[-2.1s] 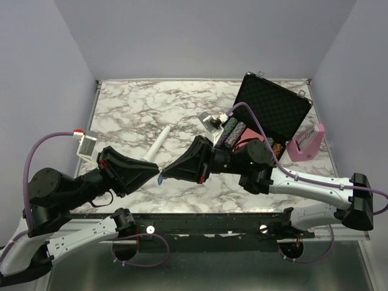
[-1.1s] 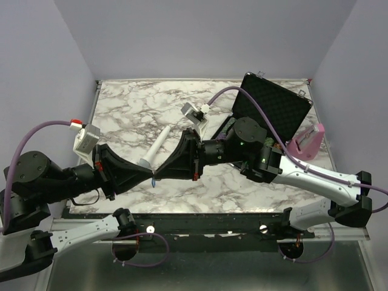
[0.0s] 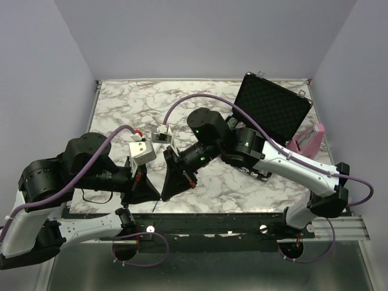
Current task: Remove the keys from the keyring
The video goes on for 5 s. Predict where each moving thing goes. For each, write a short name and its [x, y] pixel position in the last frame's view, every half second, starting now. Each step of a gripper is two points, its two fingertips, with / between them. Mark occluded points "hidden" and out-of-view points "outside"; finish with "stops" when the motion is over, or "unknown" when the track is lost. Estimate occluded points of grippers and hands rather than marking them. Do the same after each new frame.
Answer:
blue-headed key: [155, 206] [161, 199] [162, 184] [166, 175] [166, 179] [164, 180] [162, 182] [160, 190] [163, 203] [165, 204] [164, 198]
small metal keyring: [161, 198] [163, 193] [165, 179] [166, 172] [165, 173] [165, 173] [164, 174] [162, 183] [165, 195] [167, 198] [165, 193]
robot's left gripper: [161, 198]/[161, 198] [156, 188]/[159, 194] [138, 173]/[142, 183] [154, 164]/[155, 173] [160, 168]/[161, 174] [165, 169]/[165, 169] [164, 170]/[164, 170] [160, 180]/[160, 180] [166, 196]/[166, 196] [168, 199]/[168, 199] [162, 180]/[165, 191]
robot's right gripper: [161, 198]/[161, 198] [160, 195]/[160, 195] [164, 180]/[164, 180] [169, 172]/[169, 172] [169, 170]/[169, 170] [166, 172]/[166, 172] [165, 173]/[165, 173] [160, 181]/[160, 181] [165, 197]/[165, 197] [167, 200]/[167, 200] [165, 192]/[165, 192]

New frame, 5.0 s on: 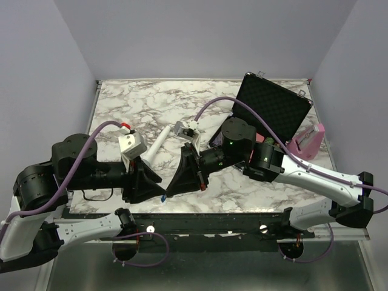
blue-headed key: [164, 198] [163, 189] [162, 181] [162, 180] [161, 180] [159, 180] [155, 184] [158, 192] [161, 200] [163, 207] [164, 210]
small metal keyring: [165, 193] [162, 182] [162, 176] [161, 173] [161, 173] [160, 173] [155, 178] [158, 186] [161, 194] [163, 201] [165, 204]
robot's left gripper: [162, 180]/[166, 191] [140, 168]/[144, 183] [153, 170]/[155, 177] [155, 169]/[155, 173] [158, 170]/[158, 170] [158, 169]/[158, 169] [155, 175]/[155, 175] [156, 183]/[156, 183] [161, 194]/[161, 194] [164, 199]/[164, 199] [165, 201]/[165, 201]
robot's right gripper: [165, 192]/[165, 192] [165, 181]/[165, 181] [164, 175]/[164, 175] [162, 174]/[162, 174] [161, 175]/[161, 175] [160, 174]/[160, 174] [155, 178]/[155, 178] [156, 186]/[156, 186] [159, 196]/[159, 196] [163, 202]/[163, 202] [164, 204]/[164, 204]

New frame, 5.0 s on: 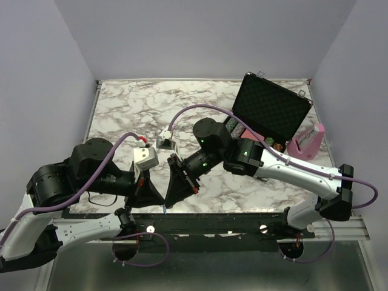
blue-headed key: [164, 210] [159, 202] [158, 195] [158, 189] [158, 187] [157, 188] [154, 187] [151, 189] [157, 198] [166, 210] [170, 214]
small metal keyring: [165, 204] [159, 196] [158, 188] [158, 182] [158, 181] [157, 180] [154, 180] [151, 182] [157, 192] [166, 205] [170, 209]
robot's left gripper: [165, 201]/[165, 201] [159, 176]/[165, 187] [135, 160]/[145, 174] [144, 168]/[148, 175] [152, 170]/[154, 176] [157, 177]/[157, 177] [153, 176]/[153, 176] [151, 179]/[151, 179] [157, 190]/[157, 190] [168, 205]/[168, 205] [172, 210]/[172, 210]
robot's right gripper: [164, 204]/[164, 204] [160, 196]/[160, 196] [157, 187]/[157, 187] [158, 182]/[158, 182] [158, 181]/[158, 181] [158, 181]/[158, 181] [154, 180]/[154, 180] [151, 182]/[151, 182] [156, 193]/[156, 193] [166, 207]/[166, 207] [170, 212]/[170, 212]

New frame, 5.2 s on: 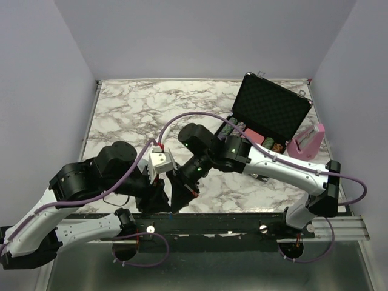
blue-headed key: [171, 216] [167, 205] [164, 194] [163, 187] [163, 187] [163, 188] [165, 188] [166, 189] [166, 195] [166, 201] [166, 208]
small metal keyring: [171, 211] [167, 199] [164, 187] [163, 182] [163, 181] [163, 182] [163, 183] [162, 184] [162, 191] [164, 197] [166, 203]
robot's left gripper: [169, 201]/[172, 209] [149, 171]/[156, 192] [148, 170]/[154, 185] [157, 174]/[161, 183] [161, 178]/[162, 183] [161, 180]/[162, 184] [163, 183]/[163, 184] [162, 184]/[162, 184] [160, 190]/[160, 190] [163, 196]/[163, 196] [166, 204]/[166, 204]
robot's right gripper: [170, 211]/[170, 211] [166, 194]/[166, 194] [167, 185]/[167, 185] [164, 182]/[164, 182] [164, 181]/[164, 181] [164, 181]/[164, 181] [164, 181]/[164, 181] [164, 182]/[164, 182] [162, 190]/[162, 190] [165, 197]/[165, 197] [168, 205]/[168, 205]

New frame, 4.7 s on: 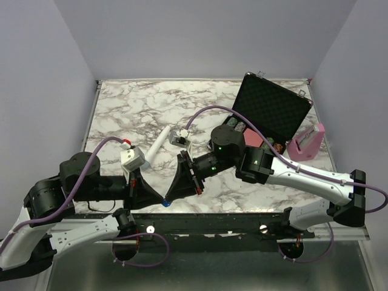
blue-headed key: [166, 203] [167, 210] [164, 212] [161, 212] [160, 213] [159, 214] [161, 207] [164, 198] stops
small metal keyring: [164, 199] [166, 205] [165, 206] [163, 207] [162, 209] [161, 211] [163, 204] [165, 195] stops
robot's left gripper: [164, 199]/[164, 199] [166, 205]/[166, 205] [165, 204]/[165, 204] [162, 204]/[162, 204] [160, 201]/[160, 201] [167, 191]/[167, 191] [158, 176]/[161, 182] [153, 177]/[160, 193] [163, 185]/[165, 195] [166, 192]/[166, 192] [166, 192]/[166, 192]
robot's right gripper: [166, 199]/[166, 199] [168, 206]/[168, 206] [167, 208]/[167, 208] [164, 209]/[164, 209] [163, 207]/[163, 207] [164, 213]/[164, 213] [166, 207]/[166, 207] [167, 196]/[167, 196] [167, 192]/[167, 192] stops

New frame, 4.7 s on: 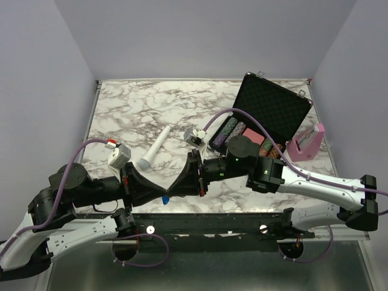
robot's left gripper: [166, 192]/[166, 192] [165, 191]/[165, 191] [165, 190]/[165, 190] [162, 181]/[166, 192] [160, 181]/[162, 187] [167, 186]/[167, 186] [166, 184]/[167, 188] [159, 182]/[160, 186] [164, 189]/[164, 189] [166, 191]/[166, 191] [169, 194]/[169, 194]
robot's right gripper: [167, 192]/[167, 192] [166, 192]/[166, 191] [166, 192]/[166, 191] [169, 195]/[169, 195] [172, 195]/[172, 195] [171, 196]/[171, 196] [170, 196]/[170, 196] [170, 196]/[170, 196] [168, 196]/[168, 196] [166, 199]/[166, 199] [169, 200]/[169, 200]

